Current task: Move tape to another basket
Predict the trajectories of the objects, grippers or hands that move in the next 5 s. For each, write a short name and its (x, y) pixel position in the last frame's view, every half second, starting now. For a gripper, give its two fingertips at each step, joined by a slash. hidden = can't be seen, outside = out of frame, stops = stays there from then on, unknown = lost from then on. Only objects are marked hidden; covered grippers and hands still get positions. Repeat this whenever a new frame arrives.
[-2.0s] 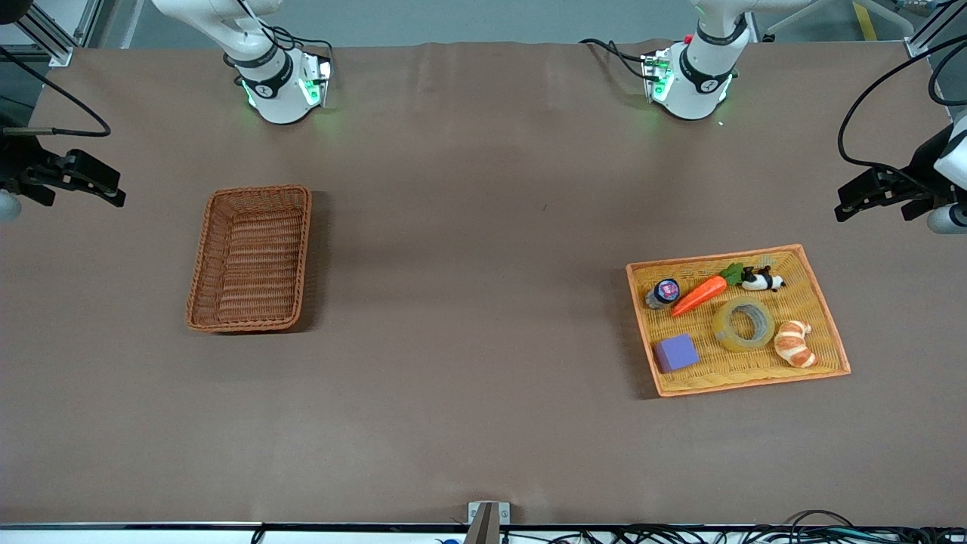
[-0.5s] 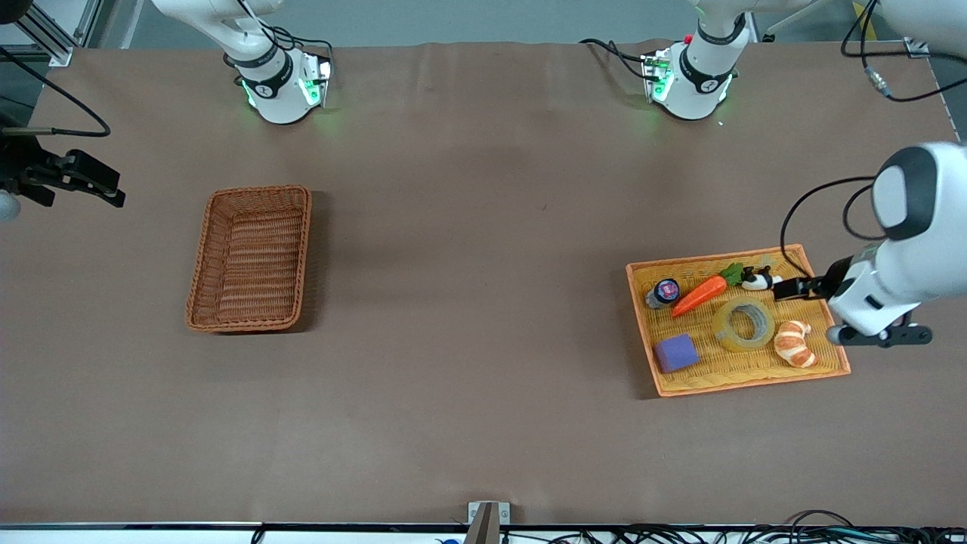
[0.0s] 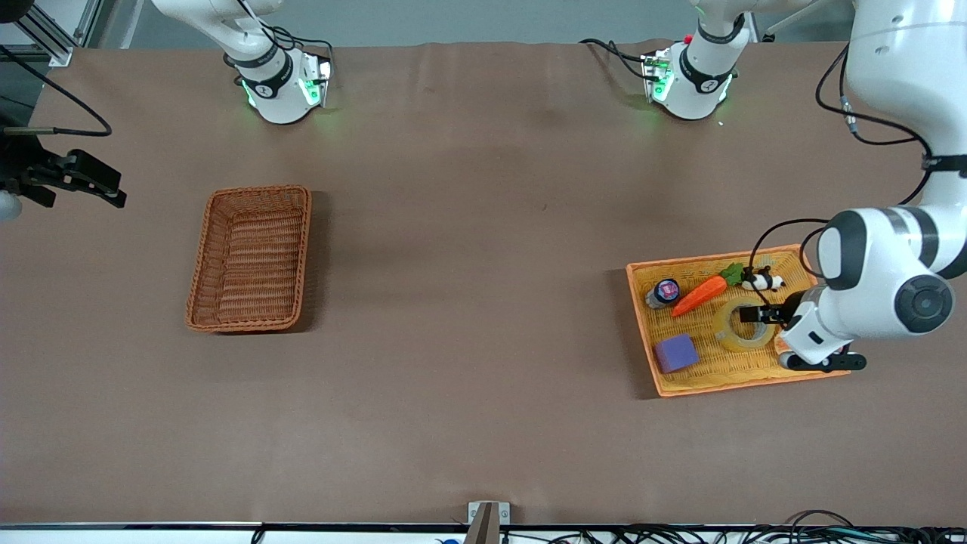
yellowish tape roll: (743, 323) (743, 323) (743, 323) (743, 318) (676, 302) (558, 288) (498, 281) (438, 273) (428, 272) stops
robot's left gripper: (745, 316)/(789, 315) (735, 316)/(774, 313) (747, 316)/(770, 314) (773, 325)/(783, 324) (705, 302)/(717, 304) (545, 286)/(555, 287) (457, 270)/(467, 271) (439, 267)/(451, 268) (440, 279)/(467, 280) (541, 310)/(588, 306) (659, 270)/(714, 264)
robot's right gripper: (57, 201)/(121, 202) (57, 201)/(121, 202) (57, 201)/(121, 202) (56, 201)/(121, 202) (56, 201)/(121, 202) (58, 201)/(122, 202) (84, 219)/(145, 218) (142, 251)/(200, 246) (236, 276)/(287, 268) (346, 278)/(391, 274) (382, 284)/(421, 279)

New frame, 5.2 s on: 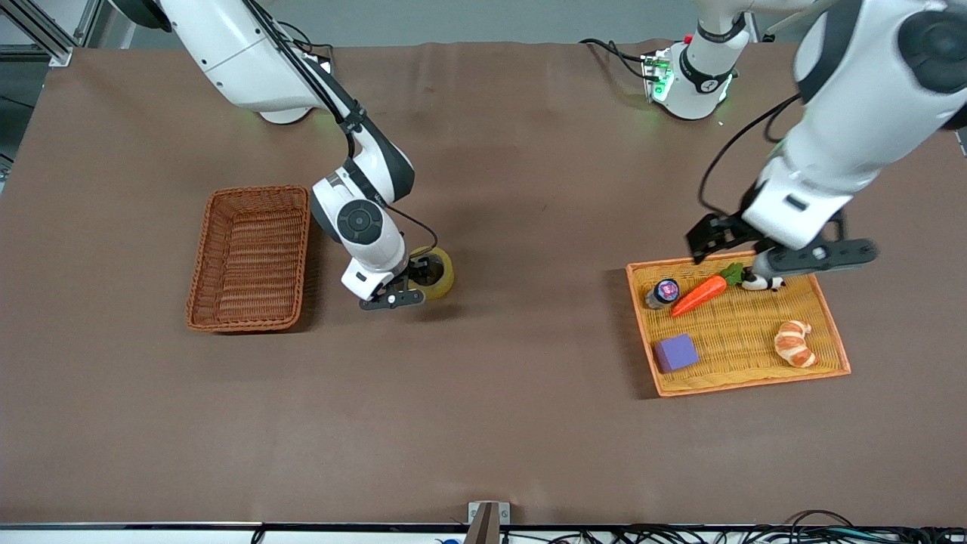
yellowish tape roll: (428, 272) (428, 272) (427, 275) (396, 278) (313, 271) (247, 265) stops
robot's left gripper: (698, 258)/(755, 253) (757, 216)/(817, 215) (769, 219)/(827, 216) (784, 228)/(842, 224) (768, 238)/(827, 235) (771, 239)/(829, 236) (765, 238)/(822, 236) stops
robot's right gripper: (385, 285)/(423, 279) (397, 284)/(429, 278) (409, 282)/(418, 281) (369, 286)/(379, 286) (245, 281)/(256, 280) (218, 272)/(228, 271) (229, 269)/(238, 268) (216, 274)/(241, 270) (175, 277)/(222, 273) (133, 253)/(187, 253) (80, 200)/(143, 200)

